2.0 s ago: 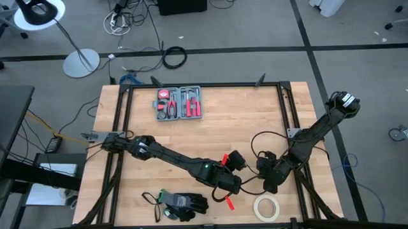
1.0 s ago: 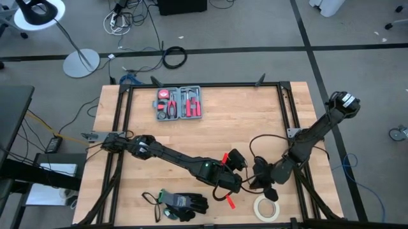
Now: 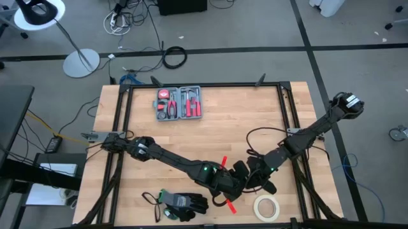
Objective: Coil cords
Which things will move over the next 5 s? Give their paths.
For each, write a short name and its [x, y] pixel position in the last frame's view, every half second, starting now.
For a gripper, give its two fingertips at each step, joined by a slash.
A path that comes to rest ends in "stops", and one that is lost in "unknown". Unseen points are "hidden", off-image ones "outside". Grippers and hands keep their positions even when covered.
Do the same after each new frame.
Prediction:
coiled black cord: [238, 175] [242, 179] [243, 182] [245, 183] [246, 183] [249, 186] [255, 191] [265, 193] [277, 188] [281, 180] [286, 180]
robot's left gripper: [238, 178]/[238, 178] [239, 184]/[239, 184] [239, 187]/[239, 187] [240, 182]/[240, 182] [243, 176]/[243, 176] [242, 180]/[242, 180] [245, 189]/[245, 189] [256, 192]/[256, 192] [267, 188]/[267, 188] [272, 182]/[272, 182] [277, 183]/[277, 183]
robot's right gripper: [246, 187]/[245, 185] [241, 183]/[240, 181] [241, 176]/[241, 174] [243, 173]/[242, 171] [248, 174]/[248, 172] [252, 169]/[252, 167] [247, 166]/[246, 164] [244, 159]/[244, 159] [248, 162]/[247, 158] [254, 166]/[254, 162] [255, 172]/[254, 168]

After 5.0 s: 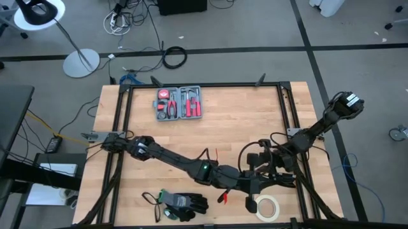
coiled black cord: [286, 180] [283, 198] [281, 209] [281, 208] [283, 203] [284, 199] [284, 198] [283, 198] [281, 195] [280, 192] [277, 190]
robot's left gripper: [277, 183]/[277, 183] [274, 197]/[274, 197] [269, 216]/[269, 216] [272, 208]/[272, 208] [273, 203]/[273, 203] [274, 201]/[274, 201] [274, 197]/[274, 197] [272, 204]/[272, 204] [272, 198]/[272, 198] [271, 195]/[271, 195] [271, 194]/[271, 194]
robot's right gripper: [255, 172]/[254, 168] [248, 179]/[246, 175] [252, 190]/[249, 186] [246, 193]/[244, 188] [243, 194]/[241, 189] [243, 194]/[241, 190] [243, 193]/[240, 189] [244, 193]/[242, 188] [245, 193]/[243, 189] [246, 192]/[244, 188] [244, 189]/[244, 189]

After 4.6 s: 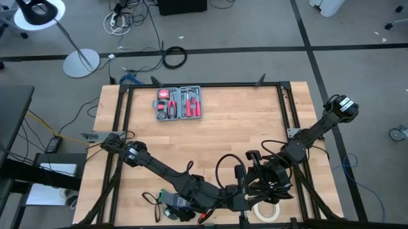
coiled black cord: [279, 191] [276, 190] [255, 182] [233, 172] [212, 160] [205, 156] stops
robot's left gripper: [271, 195]/[271, 195] [271, 194]/[271, 194] [257, 195]/[257, 195] [243, 182]/[243, 182] [225, 171]/[225, 171] [225, 178]/[225, 178] [208, 176]/[208, 176] [203, 166]/[203, 166] [222, 195]/[222, 195] [215, 202]/[215, 202] [208, 183]/[208, 183]
robot's right gripper: [246, 192]/[244, 188] [242, 188]/[242, 188] [235, 189]/[235, 189] [229, 173]/[229, 172] [236, 165]/[236, 163] [241, 168]/[241, 166] [240, 157]/[240, 156] [240, 157]/[240, 157] [238, 143]/[238, 143] [232, 153]/[232, 153] [241, 147]/[241, 147]

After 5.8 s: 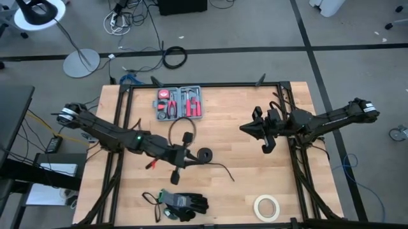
robot's left gripper: [205, 164]/[205, 164] [194, 155]/[194, 155] [192, 150]/[192, 150] [165, 152]/[165, 152] [153, 156]/[153, 156] [151, 156]/[151, 156] [148, 154]/[148, 154] stops
robot's right gripper: [240, 128]/[240, 127] [240, 128]/[240, 128] [240, 128]/[240, 128] [240, 128]/[240, 128] [240, 128]/[240, 128] [240, 128]/[240, 128] [240, 128]/[240, 128] [240, 128]/[240, 128] [251, 128]/[251, 128] [250, 138]/[249, 138] [258, 131]/[258, 131]

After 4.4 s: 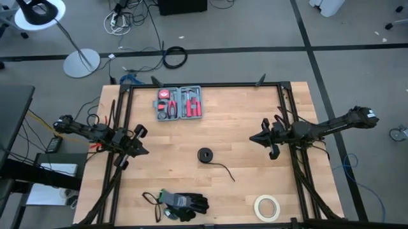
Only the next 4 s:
robot's right gripper: [249, 138]/[249, 138] [256, 133]/[256, 133] [264, 123]/[264, 123] stops

